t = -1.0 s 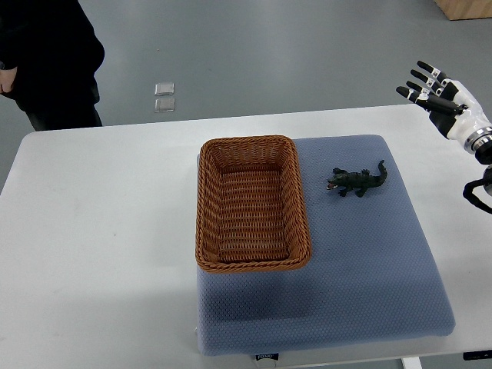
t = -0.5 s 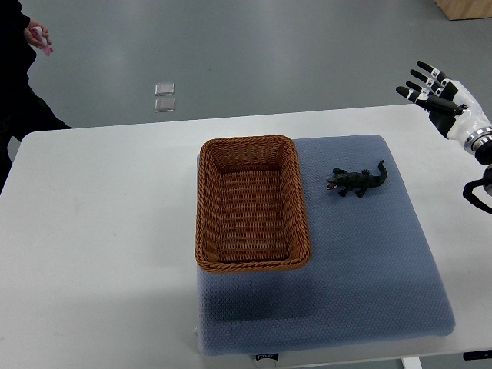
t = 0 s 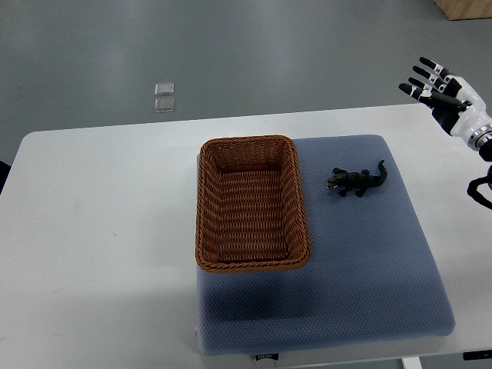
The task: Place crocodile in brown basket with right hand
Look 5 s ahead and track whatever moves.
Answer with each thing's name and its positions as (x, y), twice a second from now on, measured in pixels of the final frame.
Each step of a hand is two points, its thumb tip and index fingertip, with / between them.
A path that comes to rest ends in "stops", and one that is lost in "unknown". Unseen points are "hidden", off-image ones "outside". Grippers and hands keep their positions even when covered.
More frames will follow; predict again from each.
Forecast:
dark green toy crocodile: (357, 180) (357, 180) (357, 180) (357, 180) (357, 180) (357, 180) (357, 180) (357, 180) (355, 179) (355, 173) (356, 151)
right robot hand: (415, 92)/(400, 86) (420, 90)/(404, 84) (419, 90)/(403, 84) (414, 92)/(398, 88) (377, 137)/(373, 104) (371, 176)/(343, 132) (370, 199)/(336, 158) (365, 201)/(334, 167) (362, 196)/(337, 168) (364, 190)/(338, 163) (365, 170)/(345, 140)

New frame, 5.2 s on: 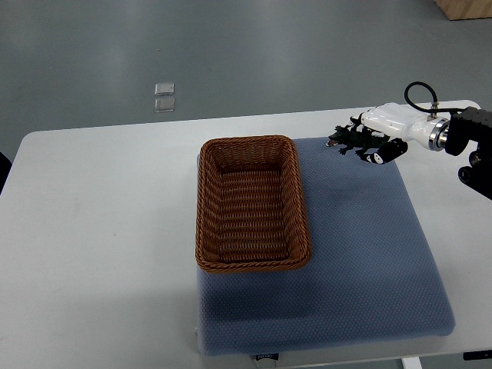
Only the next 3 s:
dark green toy crocodile: (357, 139) (315, 156) (274, 173) (247, 190) (243, 198) stops
right robot hand: (365, 158)/(350, 128) (328, 174)/(304, 146) (291, 190)/(258, 165) (272, 200)/(233, 171) (291, 180)/(262, 140) (326, 130)/(328, 84) (377, 107)/(363, 103)

